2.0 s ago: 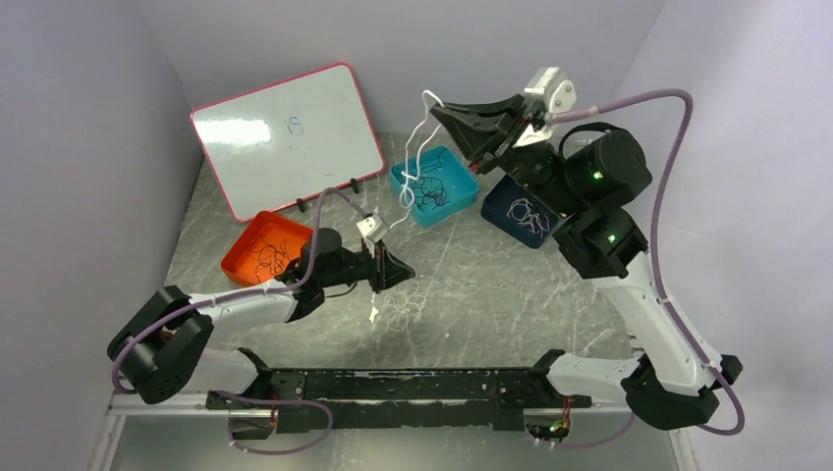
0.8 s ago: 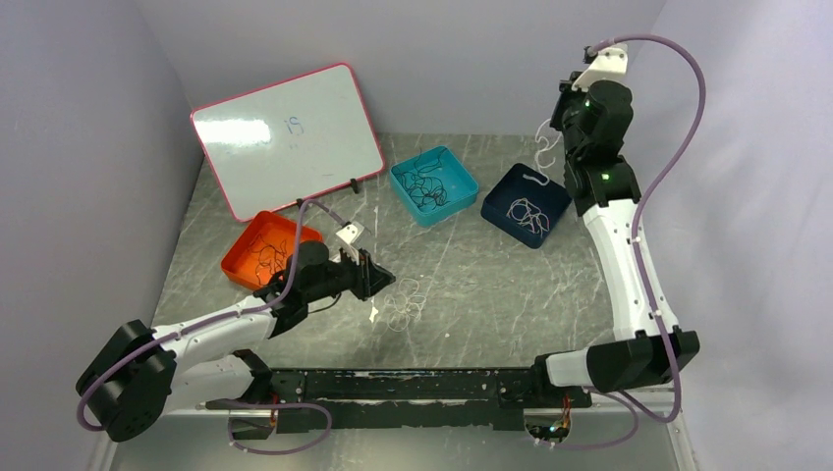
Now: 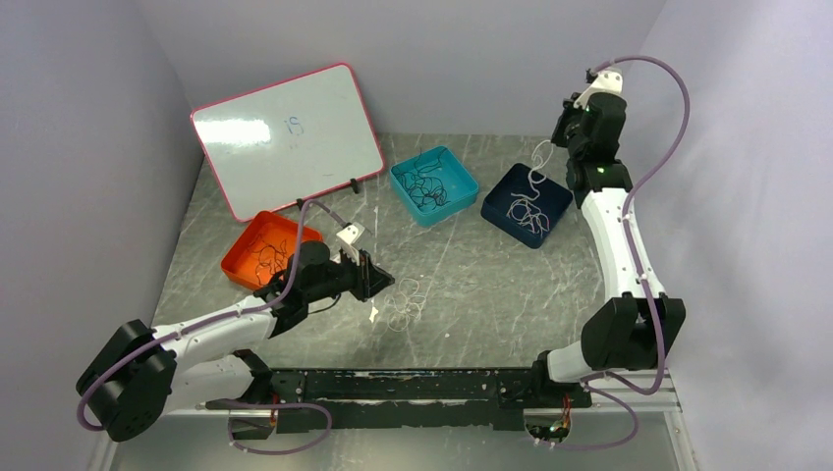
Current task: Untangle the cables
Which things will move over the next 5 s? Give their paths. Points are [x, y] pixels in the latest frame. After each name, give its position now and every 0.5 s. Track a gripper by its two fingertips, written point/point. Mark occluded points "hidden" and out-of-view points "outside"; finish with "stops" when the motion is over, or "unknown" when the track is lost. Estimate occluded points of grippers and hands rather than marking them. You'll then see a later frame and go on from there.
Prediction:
white cable: [535, 173] [524, 188] [516, 199] [513, 204] [513, 204] [513, 204] hidden [513, 204] stops
white cable: [405, 304] [405, 304] [405, 304] [405, 304] [405, 304] [405, 304] [405, 304] [405, 304] [405, 305] [404, 286] [401, 245]
robot's left gripper: [391, 276]/[393, 278] [390, 278]/[392, 280] [389, 278]/[391, 279] [389, 278]/[391, 279] [386, 275]/[392, 279] [373, 263]/[380, 265] [371, 260]/[378, 262] [372, 263]/[379, 265] [373, 263]/[380, 265] [371, 259]/[381, 263] [366, 242]/[383, 250]
robot's right gripper: [562, 118]/[562, 118] [543, 157]/[543, 157] [535, 185]/[535, 185] [526, 197]/[535, 200] [540, 176]/[556, 183] [481, 181]/[497, 184] [427, 257]/[442, 256] [412, 280]/[425, 278] [408, 286]/[416, 285] [411, 270]/[411, 270] [407, 227]/[407, 227]

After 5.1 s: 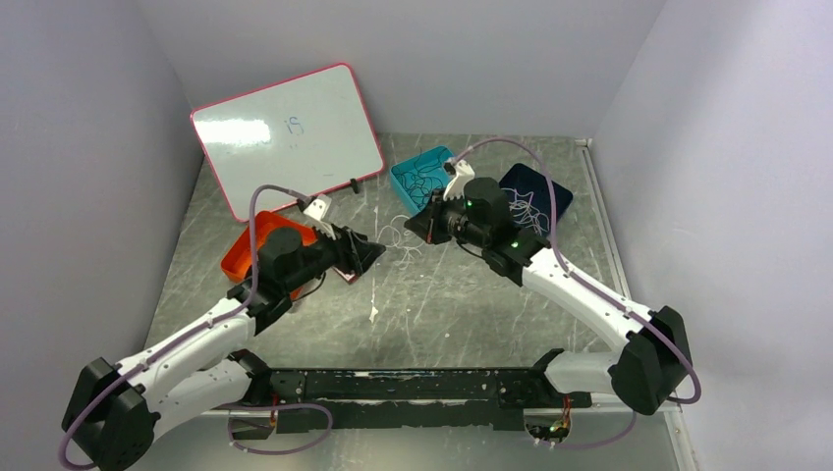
white cable: [400, 241] [394, 228] [385, 218] [386, 214] [388, 210] [400, 202] [432, 187] [479, 182] [519, 191] [527, 199] [528, 199]
robot's left gripper: [367, 236]/[383, 245] [378, 218]/[397, 237] [392, 210]/[406, 228] [400, 231]/[405, 240] [397, 252]/[398, 254] [393, 259]/[394, 260] [390, 270]/[391, 272] [385, 272]/[387, 273] [355, 259]/[365, 261] [348, 262]/[359, 265] [348, 261]/[360, 264]
robot's right gripper: [406, 224]/[406, 224] [399, 217]/[399, 217] [388, 211]/[388, 211] [387, 196]/[387, 196] [396, 174]/[396, 174] [421, 159]/[421, 159] [445, 137]/[445, 137] [478, 131]/[478, 131] [541, 150]/[541, 150] [551, 156]/[551, 156] [552, 158]/[552, 158]

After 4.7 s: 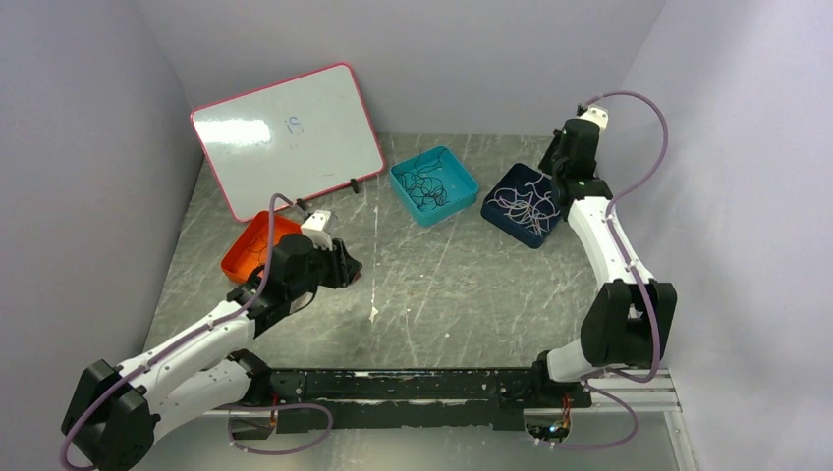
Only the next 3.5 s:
robot's left gripper: [348, 261]/[360, 263] [348, 261]/[360, 264] [348, 261]/[359, 264] [347, 264]/[359, 266] [347, 264]/[360, 266] [325, 231]/[347, 232] [304, 227]/[342, 228] [292, 235]/[330, 232]
robot's right gripper: [552, 154]/[552, 154] [553, 158]/[553, 158] [541, 176]/[543, 177] [534, 179]/[551, 186] [539, 162]/[561, 171] [509, 149]/[536, 158] [442, 221]/[475, 217] [420, 247]/[454, 239]

